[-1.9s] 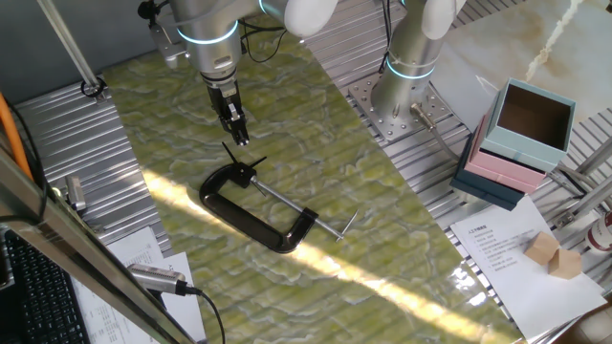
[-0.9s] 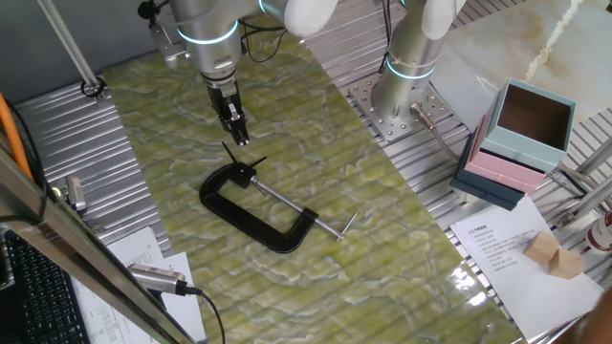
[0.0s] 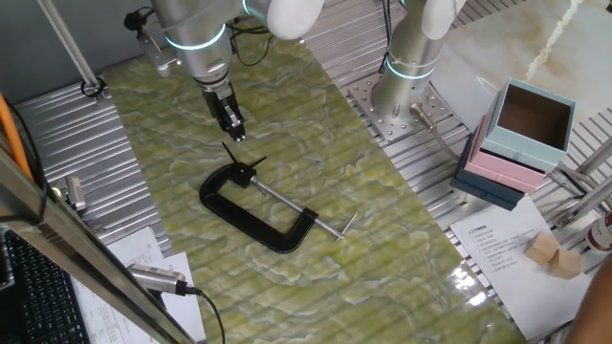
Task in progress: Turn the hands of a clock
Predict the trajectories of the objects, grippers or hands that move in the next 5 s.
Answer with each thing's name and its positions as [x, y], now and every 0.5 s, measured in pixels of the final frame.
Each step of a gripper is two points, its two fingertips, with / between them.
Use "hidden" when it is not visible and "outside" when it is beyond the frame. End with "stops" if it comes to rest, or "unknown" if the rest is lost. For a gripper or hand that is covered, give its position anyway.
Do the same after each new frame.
gripper: [236, 138]/[226, 124] [232, 131]/[232, 130] [232, 131]/[232, 131] [231, 134]/[231, 134] [229, 139]/[229, 139] [228, 143]/[228, 143] [219, 148]/[219, 148] [219, 152]/[219, 152] [210, 154]/[210, 154] [201, 154]/[201, 154] [202, 156]/[202, 156]

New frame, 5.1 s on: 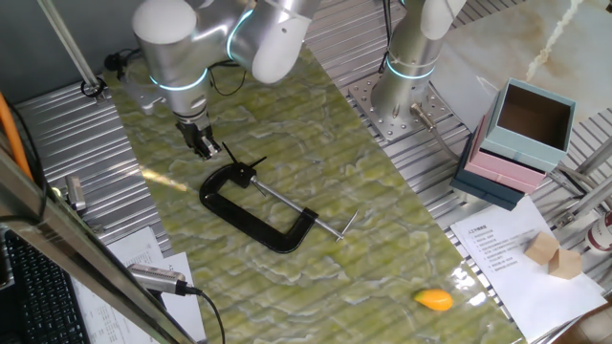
gripper: [202, 156]/[202, 156] [202, 155]/[202, 155] [195, 152]/[195, 152] [197, 157]/[197, 157] [203, 158]/[203, 158] [207, 154]/[207, 154] [210, 151]/[210, 151] [214, 150]/[214, 150] stops

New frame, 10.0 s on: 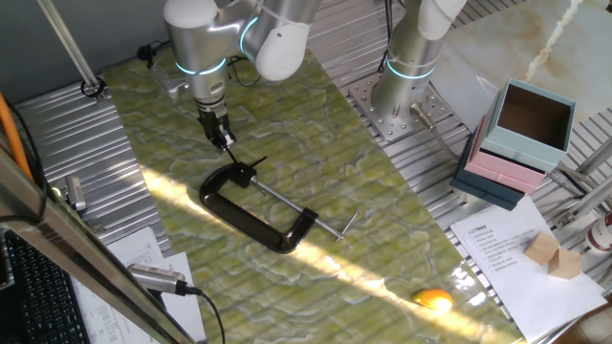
long black clock hand: [231, 154] [233, 153] [236, 153] [239, 153] [241, 153] stops
gripper: [220, 149]/[220, 149] [224, 148]/[224, 148] [228, 149]/[228, 149] [232, 149]/[232, 149] [235, 149]/[235, 149] stops

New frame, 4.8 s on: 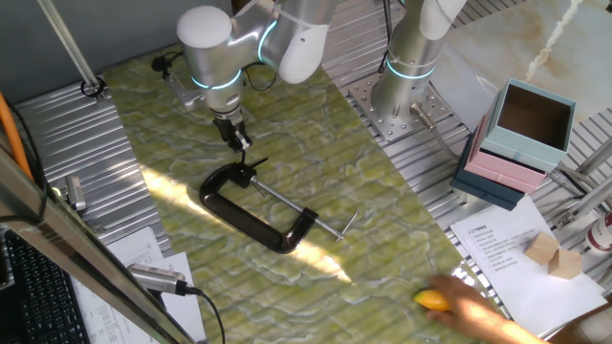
long black clock hand: [244, 153] [248, 153] [251, 154] [258, 156] stops
gripper: [236, 149]/[236, 149] [240, 148]/[240, 148] [248, 145]/[248, 145] [255, 150]/[255, 150] [257, 152]/[257, 152] [257, 151]/[257, 151] [253, 150]/[253, 150] [238, 145]/[238, 145] [230, 141]/[230, 141] stops

